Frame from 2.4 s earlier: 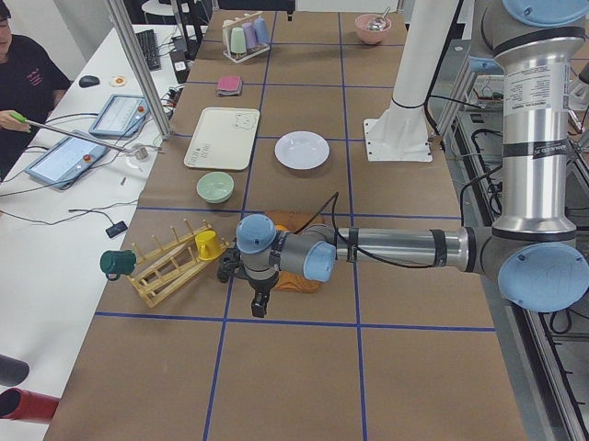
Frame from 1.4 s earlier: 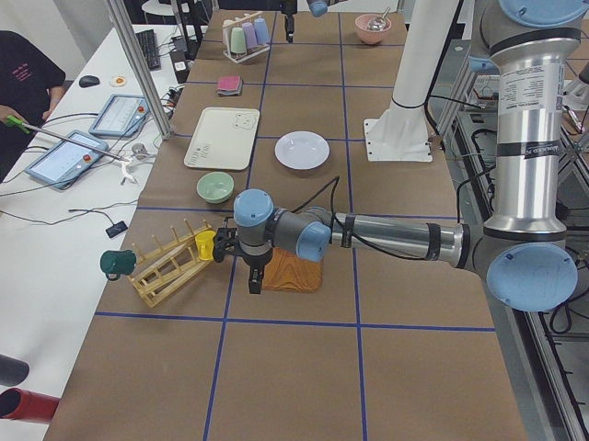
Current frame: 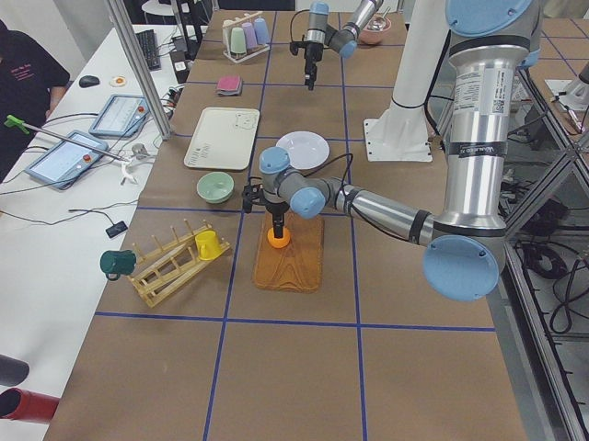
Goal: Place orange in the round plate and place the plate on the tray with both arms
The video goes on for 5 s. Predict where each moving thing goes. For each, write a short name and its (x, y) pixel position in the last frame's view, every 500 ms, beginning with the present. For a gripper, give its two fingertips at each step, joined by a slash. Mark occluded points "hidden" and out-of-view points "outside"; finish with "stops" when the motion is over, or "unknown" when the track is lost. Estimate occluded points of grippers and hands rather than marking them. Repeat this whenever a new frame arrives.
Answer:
orange fruit: (279, 237) (279, 237) (279, 237) (277, 226) (276, 201) (284, 181) (292, 160) (299, 151) (303, 154) (300, 155) (297, 156)
left gripper: (278, 238)/(279, 227) (278, 241)/(278, 229) (277, 244)/(278, 232) (276, 236)/(276, 223) (276, 212)/(276, 199) (285, 191)/(284, 179) (295, 170)/(292, 159) (300, 159)/(297, 148) (298, 161)/(296, 150) (292, 160)/(290, 150) (288, 160)/(286, 151)
right gripper: (310, 90)/(310, 85) (311, 91)/(311, 86) (312, 93)/(312, 87) (314, 98)/(314, 92) (315, 107)/(315, 101) (311, 114)/(311, 109) (307, 122)/(306, 116) (305, 127)/(304, 121) (307, 129)/(306, 123) (309, 131)/(307, 126) (310, 133)/(308, 129)

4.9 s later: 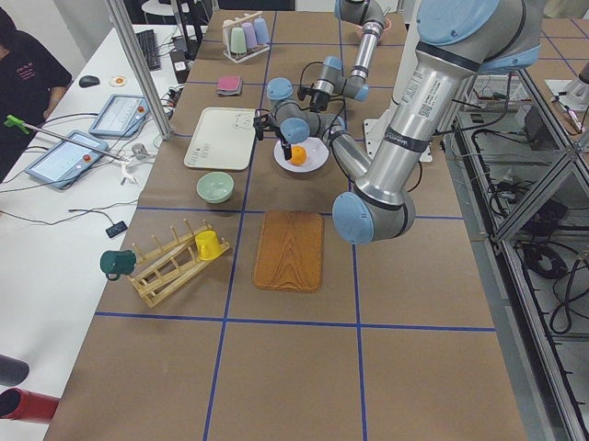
orange fruit: (297, 155) (296, 157) (293, 156) (274, 151) (248, 143) (223, 135) stops
round white plate: (301, 153) (300, 156) (297, 156) (278, 149) (253, 140) (229, 131) stops
left gripper: (288, 160)/(286, 151) (286, 161)/(285, 152) (279, 162)/(279, 153) (271, 176)/(272, 167) (262, 195)/(264, 187) (253, 213)/(257, 206) (251, 225)/(255, 218) (250, 242)/(254, 234) (251, 262)/(255, 253) (258, 290)/(262, 281) (262, 310)/(267, 301)
right gripper: (310, 133)/(308, 129) (309, 134)/(308, 129) (306, 132)/(304, 127) (289, 128)/(288, 123) (268, 123)/(266, 119) (247, 117)/(245, 114) (250, 105)/(248, 100) (260, 83)/(260, 78) (269, 60)/(269, 55) (274, 33)/(273, 28) (277, 13)/(276, 9)

